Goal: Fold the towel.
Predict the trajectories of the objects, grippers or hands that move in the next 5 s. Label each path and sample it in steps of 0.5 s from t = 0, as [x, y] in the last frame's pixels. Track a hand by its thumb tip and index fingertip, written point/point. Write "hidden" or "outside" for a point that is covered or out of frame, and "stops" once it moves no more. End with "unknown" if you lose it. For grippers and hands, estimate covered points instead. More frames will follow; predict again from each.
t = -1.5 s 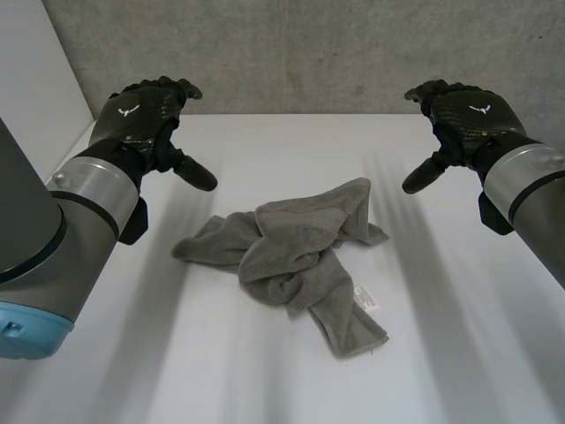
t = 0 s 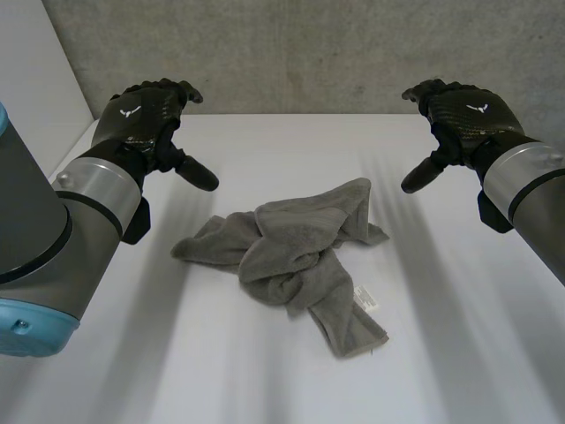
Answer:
gray towel: [296, 254] [296, 254] [296, 254] [296, 254] [296, 254] [302, 253] [342, 252] [367, 257] [368, 265] [369, 274] [369, 274]
left hand: [215, 185]/[200, 100] [215, 186]/[201, 98] [216, 187]/[201, 96] [229, 204]/[213, 118] [249, 310]/[229, 245] [269, 280]/[251, 221] [298, 280]/[288, 229] [309, 281]/[302, 226] [304, 270]/[294, 202] [299, 260]/[286, 178] [346, 349]/[333, 259]
right hand: [405, 188]/[404, 96] [403, 189]/[400, 94] [400, 189]/[396, 92] [401, 174]/[371, 69] [316, 258]/[251, 201] [329, 238]/[290, 189] [368, 210]/[343, 160] [396, 197]/[370, 134] [406, 199]/[375, 117] [416, 201]/[380, 100] [418, 260]/[362, 191]

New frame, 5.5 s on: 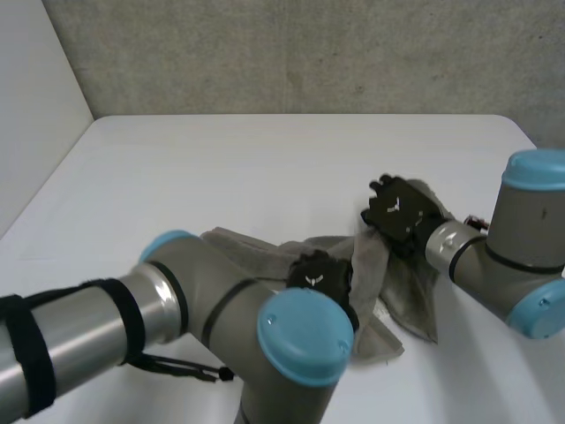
gray towel: [358, 268] [322, 31] [302, 243] [302, 243] [315, 205] [329, 167] [333, 145] [309, 188] [318, 240] [318, 240] [323, 234]
left hand: [355, 326]/[349, 272] outside [276, 325]/[297, 245] [263, 321]/[279, 231] [245, 225]/[257, 160] [227, 129]/[235, 88] [217, 86]/[225, 61] [236, 229]/[252, 183] [228, 287]/[255, 201] [240, 333]/[255, 250] [250, 322]/[258, 251]
right hand: [394, 249]/[365, 217] [437, 13]/[428, 0] [418, 263]/[360, 182] [425, 251]/[390, 165] [432, 186]/[404, 117] [438, 121]/[417, 69] [438, 95]/[420, 59] [420, 208]/[394, 166] [437, 235]/[411, 147] [420, 242]/[390, 190] [432, 212]/[410, 181]

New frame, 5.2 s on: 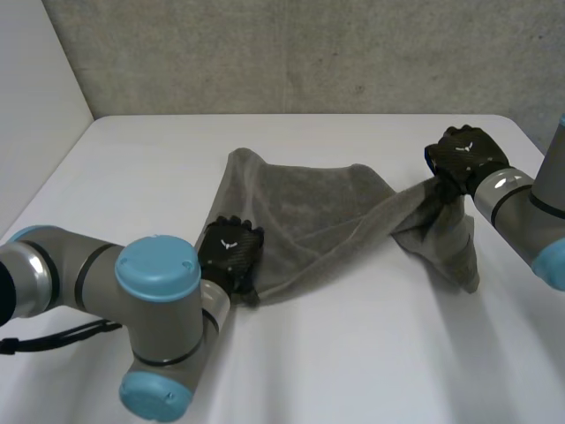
gray towel: [327, 230] [330, 229] [333, 228] [335, 227] [338, 223] [338, 220] [335, 219] [332, 124] [319, 152] [305, 241] [302, 247]
left hand: [253, 302]/[260, 238] [254, 307]/[261, 244] [255, 313]/[262, 250] [256, 318]/[263, 256] [249, 297]/[256, 252] [229, 261]/[235, 234] [207, 220]/[213, 197] [184, 92]/[190, 80] [179, 135]/[177, 127] [201, 249]/[204, 210] [211, 282]/[222, 226]
right hand: [444, 190]/[430, 163] [454, 182]/[442, 158] [464, 174]/[453, 153] [474, 166]/[465, 148] [470, 169]/[461, 149] [457, 184]/[447, 163] [438, 196]/[424, 173] [451, 107]/[437, 83] [436, 155]/[414, 130] [424, 251]/[391, 195] [429, 256]/[395, 181]

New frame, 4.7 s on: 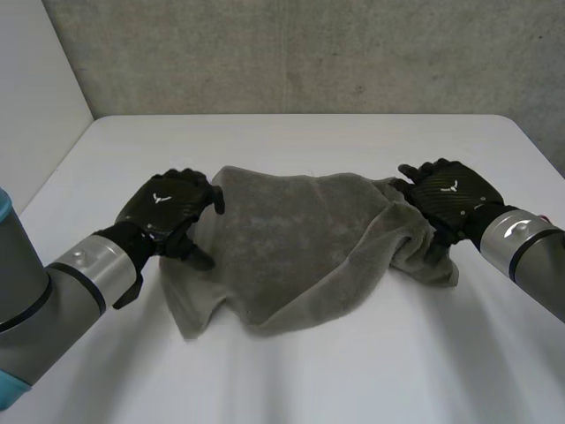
gray towel: [302, 247] [302, 247] [302, 247] [306, 229] [319, 234] [325, 254] [327, 263] [325, 226] [322, 163] [319, 100] [305, 214]
left hand: [210, 264]/[220, 209] [211, 295]/[223, 238] [213, 325]/[226, 266] [204, 282]/[212, 245] [182, 255]/[189, 226] [187, 268]/[194, 239] [192, 276]/[199, 247] [193, 247]/[201, 218] [196, 198]/[204, 168] [199, 149]/[207, 119] [200, 246]/[211, 216]
right hand: [431, 258]/[393, 183] [428, 255]/[397, 180] [424, 252]/[402, 176] [411, 201]/[396, 168] [456, 235]/[428, 206] [453, 260]/[417, 200] [463, 282]/[434, 229] [474, 254]/[453, 218] [474, 191]/[456, 156] [473, 128]/[459, 95] [437, 237]/[413, 205]

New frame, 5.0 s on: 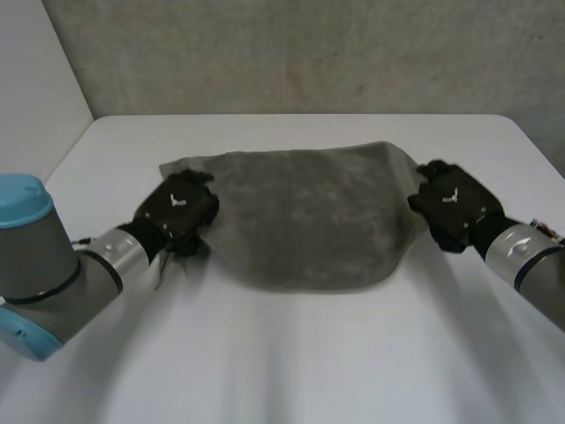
gray towel: [305, 214] [305, 208] [313, 219] [313, 234] [313, 242] [313, 246] [310, 250] [305, 254] stops
left hand: [200, 246]/[211, 216] [200, 273]/[213, 247] [200, 298]/[217, 268] [200, 291]/[215, 262] [192, 301]/[207, 269] [184, 328]/[202, 272] [178, 347]/[199, 282] [169, 358]/[192, 302] [192, 375]/[216, 313] [206, 377]/[229, 318] [208, 359]/[231, 309]
right hand: [437, 237]/[413, 205] [497, 186]/[487, 159] [524, 207]/[514, 184] [522, 217]/[510, 196] [506, 214]/[495, 196] [504, 209]/[494, 191] [518, 202]/[508, 184] [531, 193]/[521, 175] [525, 201]/[515, 183] [520, 208]/[510, 188] [520, 218]/[508, 199]

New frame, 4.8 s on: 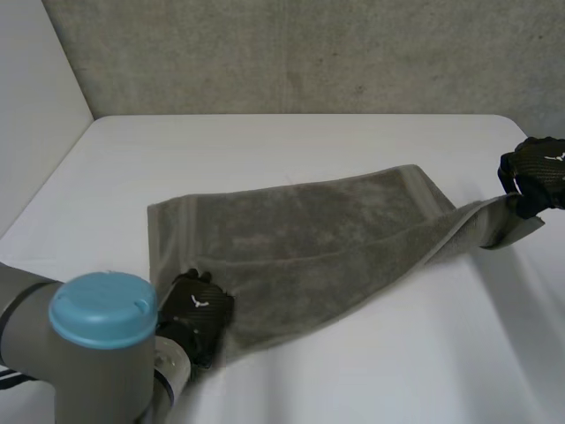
gray towel: [305, 256] [305, 260] [305, 261] [308, 265] [315, 261] [318, 252] [313, 242] [307, 232] [303, 230] stops
left hand: [207, 364]/[228, 314] [210, 353]/[235, 301] [211, 356]/[237, 307] [217, 370]/[246, 321] [211, 341]/[232, 303] [194, 288]/[203, 269] [185, 260]/[191, 242] [176, 233]/[179, 216] [166, 232]/[172, 191] [175, 250]/[187, 187] [200, 270]/[217, 201]
right hand: [519, 209]/[508, 189] [521, 231]/[507, 213] [520, 242]/[504, 224] [522, 242]/[507, 225] [502, 211]/[488, 194] [468, 168]/[454, 151] [445, 157]/[432, 135] [422, 146]/[410, 119] [414, 144]/[401, 94] [418, 169]/[400, 103] [425, 209]/[398, 144]

